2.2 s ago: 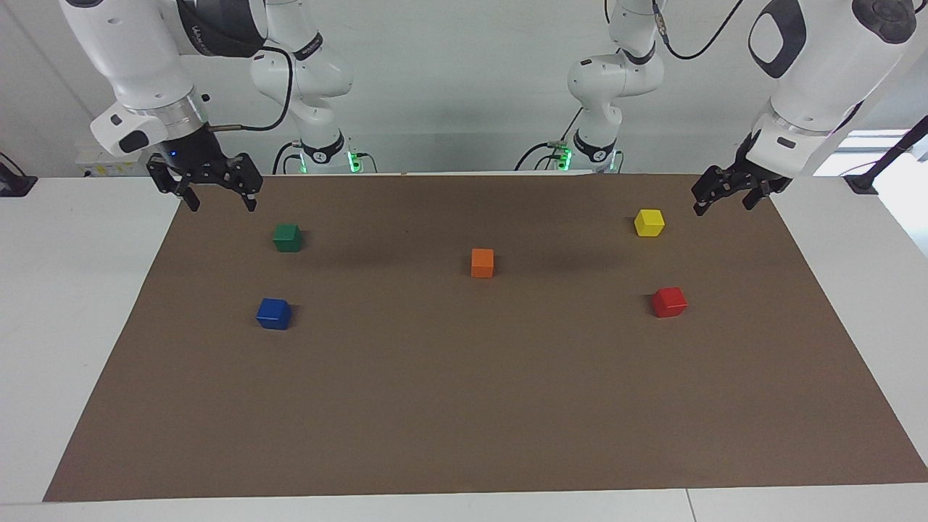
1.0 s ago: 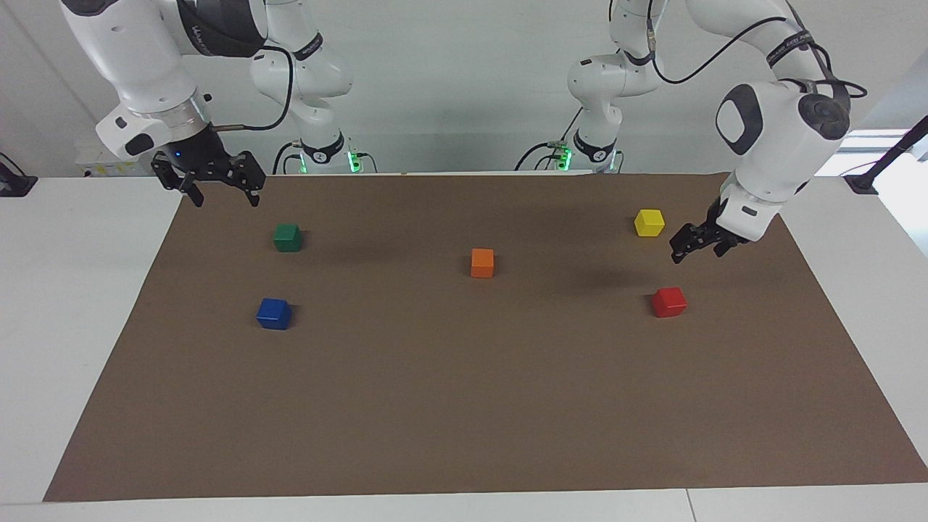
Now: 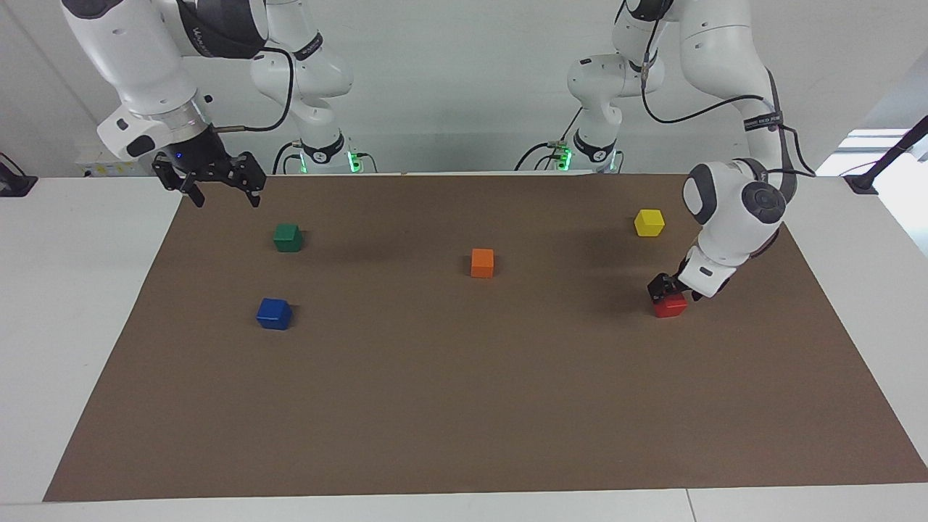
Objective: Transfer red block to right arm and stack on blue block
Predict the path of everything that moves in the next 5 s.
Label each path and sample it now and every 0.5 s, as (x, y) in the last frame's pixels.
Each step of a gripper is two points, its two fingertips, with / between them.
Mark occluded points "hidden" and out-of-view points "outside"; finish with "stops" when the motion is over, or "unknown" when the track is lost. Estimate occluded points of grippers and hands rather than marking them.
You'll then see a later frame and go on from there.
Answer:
red block: (668, 302) (668, 302) (670, 296) (642, 270) (599, 256) (573, 235) (528, 226) (483, 210) (443, 200) (438, 208) (432, 211)
robot's left gripper: (655, 303)/(693, 299) (651, 309)/(685, 305) (656, 302)/(674, 295) (636, 280)/(640, 264) (593, 270)/(590, 249) (568, 251)/(562, 229) (524, 242)/(519, 219) (476, 223)/(471, 202) (437, 213)/(431, 194) (434, 223)/(427, 204) (428, 223)/(419, 204)
robot's right gripper: (203, 201)/(255, 202) (206, 202)/(257, 203) (209, 202)/(260, 202) (241, 204)/(287, 194) (307, 206)/(327, 172) (356, 204)/(346, 163) (391, 216)/(365, 181) (407, 222)/(384, 192) (421, 225)/(401, 200) (437, 221)/(417, 197) (447, 218)/(428, 194)

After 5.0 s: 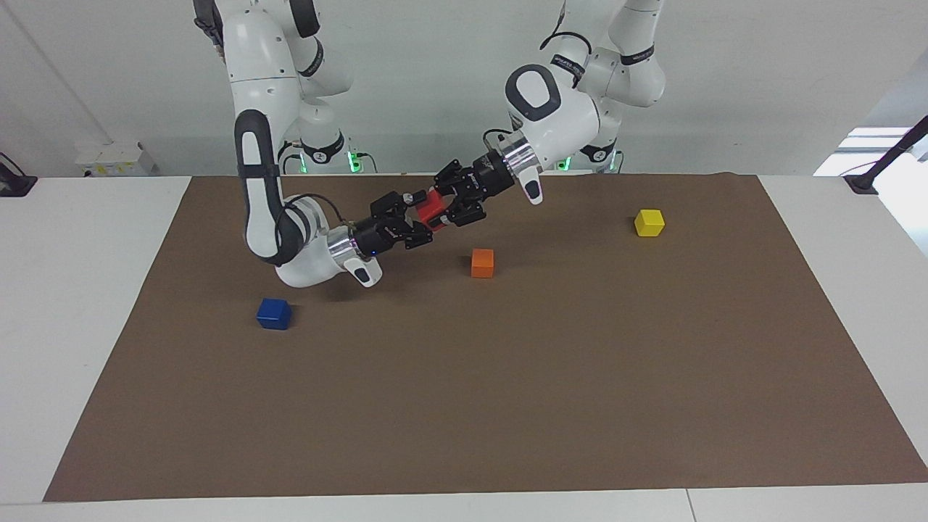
red block: (432, 210) (431, 216) (432, 219) (432, 221) (432, 231) (425, 240) (387, 246) (333, 244) (273, 263) (262, 276) (264, 291)
robot's left gripper: (428, 224)/(420, 205) (426, 224)/(418, 205) (429, 227)/(420, 208) (432, 229)/(420, 205) (457, 238)/(440, 207) (514, 256)/(493, 225) (564, 258)/(558, 230) (614, 245)/(636, 226) (648, 243)/(683, 227) (660, 228)/(699, 215) (676, 227)/(713, 213)
robot's right gripper: (447, 218)/(428, 194) (454, 218)/(438, 196) (453, 215)/(442, 201) (454, 220)/(444, 206) (453, 227)/(444, 213) (445, 240)/(438, 225) (404, 253)/(405, 239) (342, 250)/(355, 238) (267, 269)/(292, 267) (254, 284)/(281, 285) (258, 298)/(283, 299)

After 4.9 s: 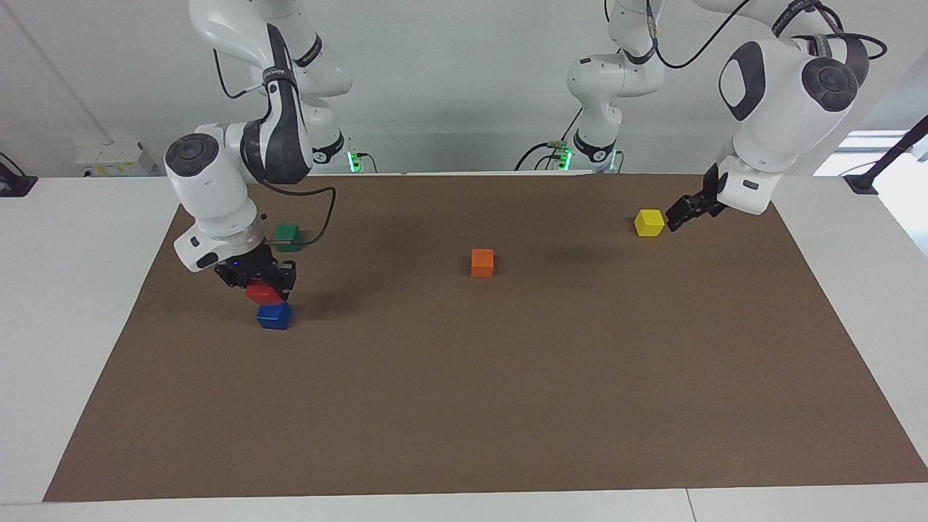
robot's left gripper: (673, 227)/(711, 213) (687, 219)/(725, 206) stops
robot's right gripper: (258, 294)/(284, 296) (251, 306)/(275, 309) (252, 310)/(276, 313) (257, 310)/(281, 312) (255, 309)/(279, 311) (255, 309)/(280, 311) (247, 306)/(287, 309) (242, 303)/(285, 305) (238, 262)/(285, 263) (225, 208)/(276, 209) (207, 204)/(257, 207)

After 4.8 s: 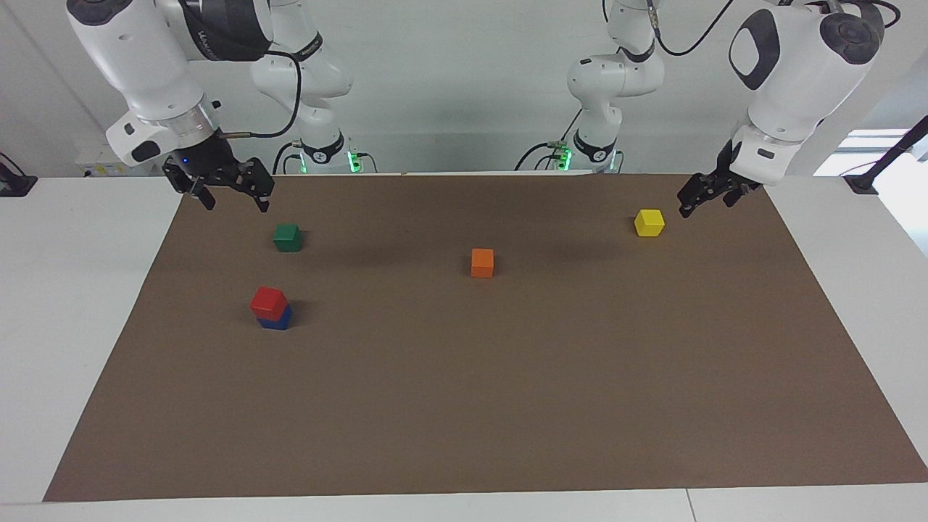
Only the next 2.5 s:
robot's right gripper: (214, 204)/(264, 207) (202, 201)/(252, 204) (196, 195)/(248, 197) (197, 192)/(249, 193) (194, 190)/(245, 191) (189, 189)/(242, 189)

